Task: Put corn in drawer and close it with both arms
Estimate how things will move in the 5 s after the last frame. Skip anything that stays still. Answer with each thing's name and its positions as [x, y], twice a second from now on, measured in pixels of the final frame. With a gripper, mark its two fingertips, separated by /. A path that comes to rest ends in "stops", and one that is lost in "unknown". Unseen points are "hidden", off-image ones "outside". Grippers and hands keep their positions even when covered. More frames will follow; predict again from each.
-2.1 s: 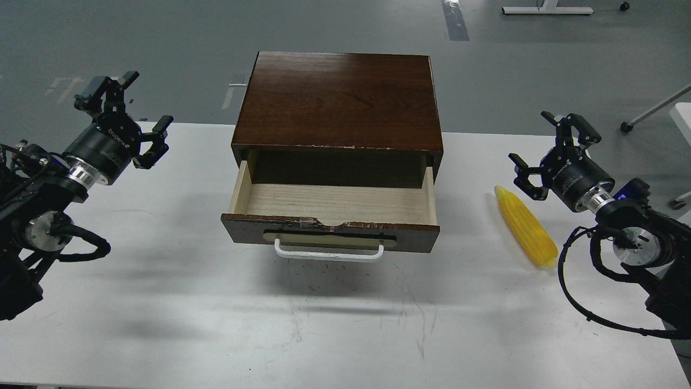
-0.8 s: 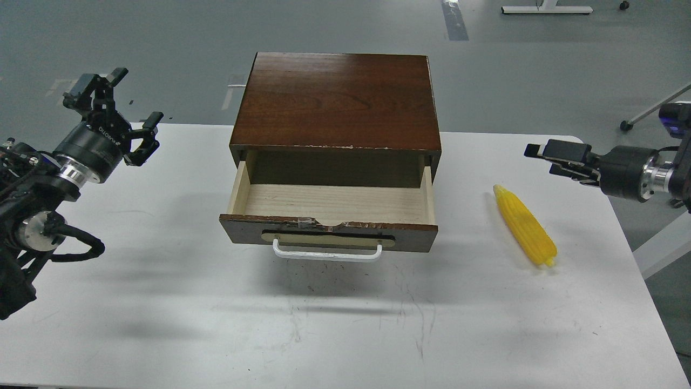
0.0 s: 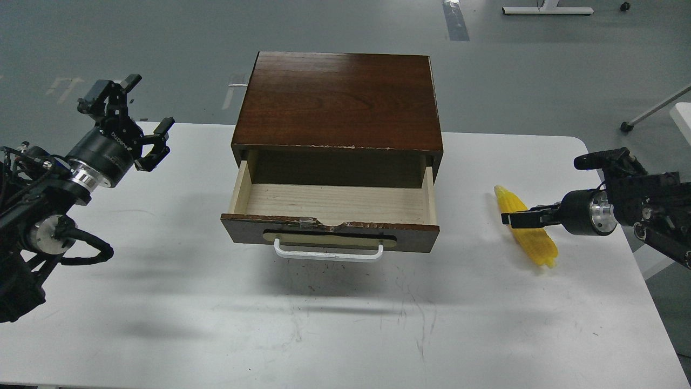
yellow corn cob: [526, 226] [525, 226] [515, 156] [418, 129] [348, 161] [332, 186] [331, 194] [333, 188] stops
robot's left gripper: [135, 75]/[168, 115] [131, 75]/[164, 115] [130, 74]/[163, 114] [119, 68]/[154, 108] [108, 65]/[143, 106] [105, 65]/[140, 106] [102, 64]/[137, 105] [98, 61]/[134, 103] [111, 62]/[143, 104] [173, 87]/[173, 87] [270, 101]/[270, 101]
robot's right gripper: [507, 219]/[539, 213] [521, 229]/[524, 229] [521, 172]/[522, 171] [423, 120]/[425, 119] [349, 164]/[350, 163] [331, 195]/[343, 169] [327, 191]/[348, 154] [383, 59]/[414, 65] [535, 76]/[519, 119] [522, 140]/[505, 177] [522, 145]/[506, 182]

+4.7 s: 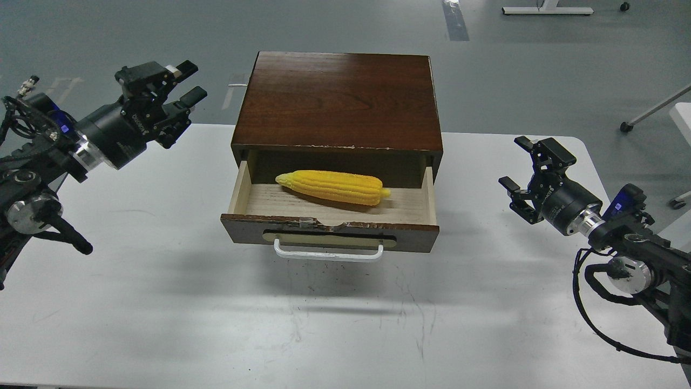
yellow corn cob: [333, 187] [333, 187] [333, 187] [333, 187] [333, 187] [333, 184] [333, 177] [333, 167] hidden hidden hidden
wooden drawer with white handle: [333, 203] [333, 203] [333, 203] [333, 203] [333, 203] [333, 199] [334, 187] [334, 174] [335, 167] [336, 163] [336, 160]
robot's left gripper: [203, 73]/[203, 73] [312, 154]/[312, 154] [319, 255]/[319, 255] [304, 286]/[304, 286] [303, 271]/[303, 271] [306, 258]/[306, 258] [310, 239]/[310, 239] [302, 219]/[302, 219] [294, 210]/[294, 210] [292, 200]/[292, 200] [293, 196]/[293, 196]
robot's right gripper: [522, 141]/[506, 178] [524, 147]/[508, 184] [525, 151]/[509, 188] [526, 158]/[512, 194] [528, 159]/[513, 195] [527, 160]/[512, 196] [527, 161]/[513, 198] [528, 167]/[514, 203] stops

